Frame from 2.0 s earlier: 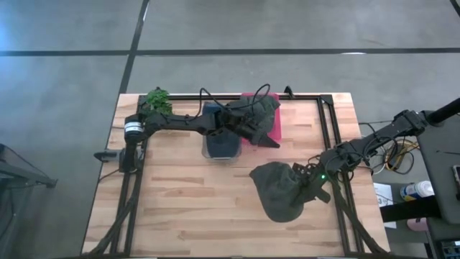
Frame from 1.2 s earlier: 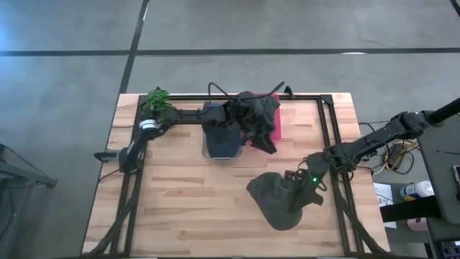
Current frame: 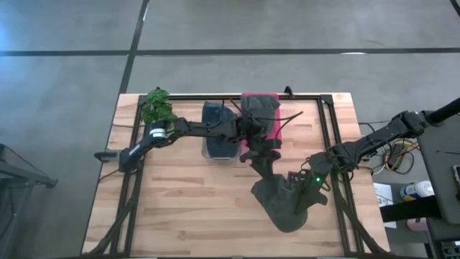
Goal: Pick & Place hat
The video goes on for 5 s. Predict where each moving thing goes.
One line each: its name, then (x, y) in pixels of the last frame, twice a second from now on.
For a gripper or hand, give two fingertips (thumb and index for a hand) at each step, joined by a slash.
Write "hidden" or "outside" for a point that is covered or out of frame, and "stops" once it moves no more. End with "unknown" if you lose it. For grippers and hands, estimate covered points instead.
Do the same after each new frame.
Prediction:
dark gray cap: (282, 201) (282, 201) (282, 201) (282, 202) (280, 200) (272, 184) (266, 161) (261, 137) (257, 118) stops
robot's left gripper: (271, 179)/(268, 179) (278, 168)/(276, 169) (278, 177)/(275, 178) (276, 182)/(273, 184) (269, 188)/(268, 189) (269, 165)/(268, 165) (268, 122)/(267, 122) (261, 114)/(261, 114) (259, 116)/(259, 117) (266, 104)/(266, 108) (257, 89)/(259, 93)
robot's right gripper: (296, 215)/(296, 215) (296, 214)/(296, 214) (296, 214)/(296, 214) (296, 214)/(296, 214) (296, 214)/(296, 214) (288, 201)/(288, 200) (296, 179)/(298, 175) (296, 166)/(298, 163) (293, 167)/(296, 165) (288, 169)/(292, 167) (288, 168)/(291, 166)

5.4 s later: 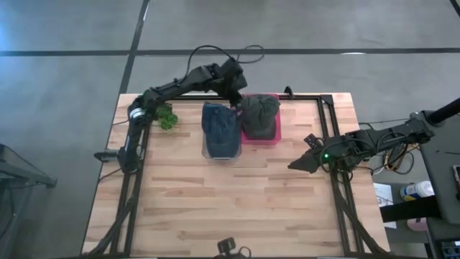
human hand: outside outside (230, 248)/(233, 237) (232, 252)/(236, 243) (235, 256)/(239, 249) (235, 258)/(240, 253) (234, 258)/(239, 254) outside outside outside outside
robot's left gripper: (240, 95)/(243, 100) (248, 101)/(249, 107) (247, 89)/(248, 95) (238, 98)/(239, 104) (250, 109)/(249, 115) (252, 110)/(251, 115) (253, 105)/(252, 111) (252, 108)/(252, 114) (258, 103)/(258, 110) (244, 129)/(246, 136) (230, 163)/(227, 170)
robot's right gripper: (288, 167)/(291, 165) (288, 164)/(290, 161) (287, 163)/(290, 160) (288, 163)/(290, 160) (288, 163)/(290, 159) (288, 164)/(291, 160) (289, 165)/(292, 162) (289, 165)/(292, 161) (289, 166)/(291, 160) (296, 156)/(293, 148) (299, 182)/(290, 172)

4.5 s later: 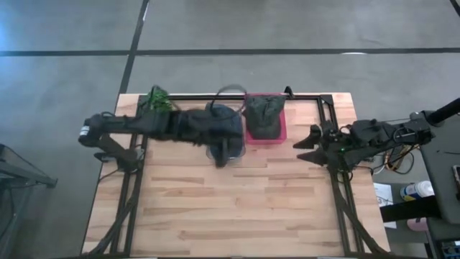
robot's left gripper: (244, 129)/(246, 136) (230, 163)/(227, 170) (196, 137)/(194, 142) (191, 149)/(190, 154) (185, 152)/(185, 156) stops
robot's right gripper: (296, 156)/(293, 148) (299, 182)/(290, 172) (313, 151)/(306, 141) (309, 155)/(305, 143) (306, 158)/(303, 146) (295, 157)/(293, 147) (291, 154)/(290, 143) (293, 152)/(292, 142) (292, 151)/(291, 140) (291, 146)/(292, 136) (291, 146)/(292, 136)

